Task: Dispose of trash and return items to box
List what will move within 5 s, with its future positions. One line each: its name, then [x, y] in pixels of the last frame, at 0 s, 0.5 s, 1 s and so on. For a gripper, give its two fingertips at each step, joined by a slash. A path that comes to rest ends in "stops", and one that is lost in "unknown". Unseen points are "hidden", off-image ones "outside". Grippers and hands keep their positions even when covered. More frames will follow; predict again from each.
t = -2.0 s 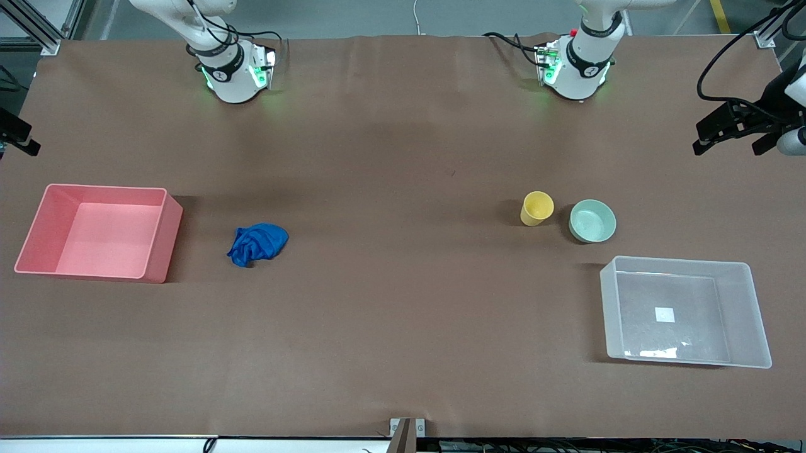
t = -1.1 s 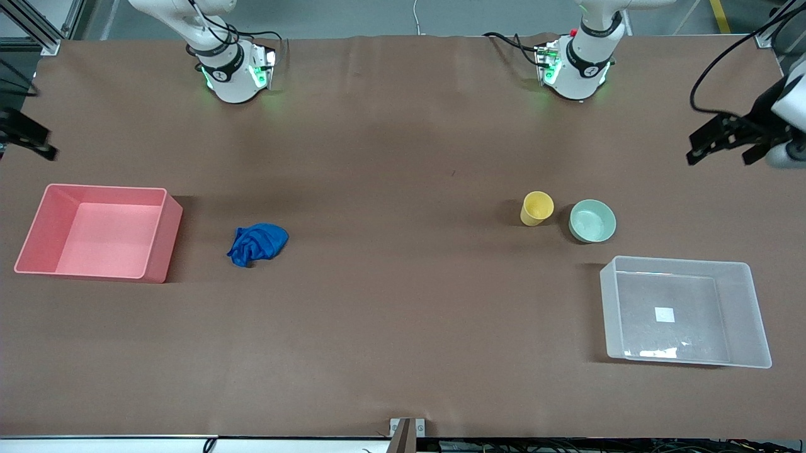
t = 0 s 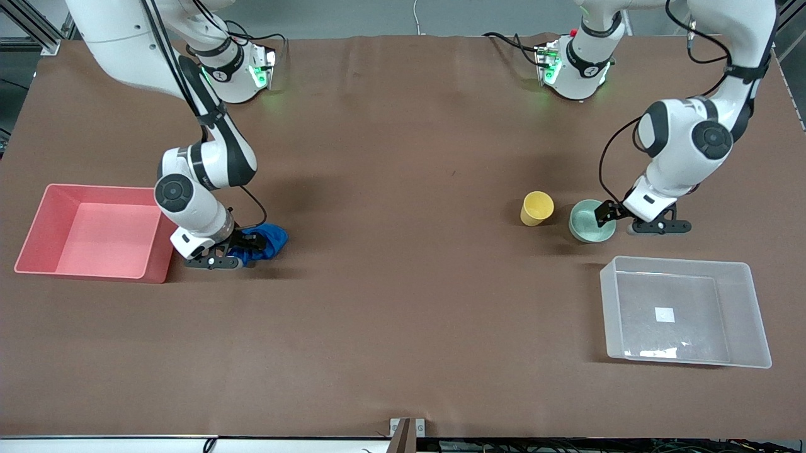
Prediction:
crumpled blue cloth: [258, 244] [259, 243] [257, 242] [202, 236] [139, 232] [111, 232] [124, 235] [133, 237] stops
mint green bowl: [592, 221] [592, 221] [592, 224] [614, 225] [644, 254] [661, 302] [652, 303] [646, 303] stops
robot's left gripper: [600, 225]/[633, 224] [595, 229]/[621, 229] [605, 230]/[608, 230] [629, 221]/[631, 222] [674, 266]/[676, 266] [678, 306]/[679, 306] [665, 305]/[669, 305] [686, 310]/[716, 313] [682, 254]/[727, 260] [606, 211]/[645, 218] [551, 208]/[583, 217]
robot's right gripper: [227, 250]/[259, 250] [232, 251]/[261, 252] [242, 250]/[253, 251] [203, 246]/[211, 248] [69, 228]/[77, 228] [104, 239]/[109, 239] [108, 244]/[130, 243] [49, 236]/[91, 235] [39, 205]/[88, 211] outside/[34, 154] outside/[48, 160]

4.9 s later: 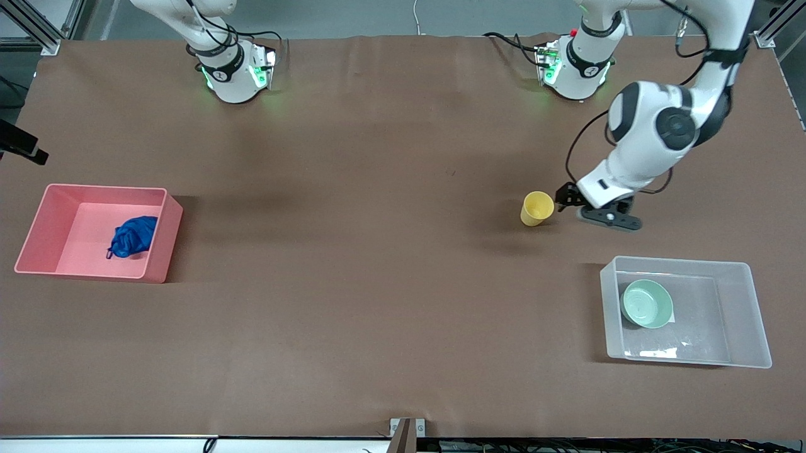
yellow cup: [536, 209] [536, 209] [542, 206] [599, 229] [660, 273] [667, 291] [657, 298] stops
robot's left gripper: [560, 209]/[595, 218] [538, 209]/[558, 215] [548, 212]/[549, 213] [605, 228]/[607, 229] [685, 283]/[687, 283] [673, 298]/[674, 298] [673, 302]/[691, 304] [696, 267]/[743, 273] [678, 212]/[729, 220] [703, 164]/[758, 170] [699, 165]/[752, 168]

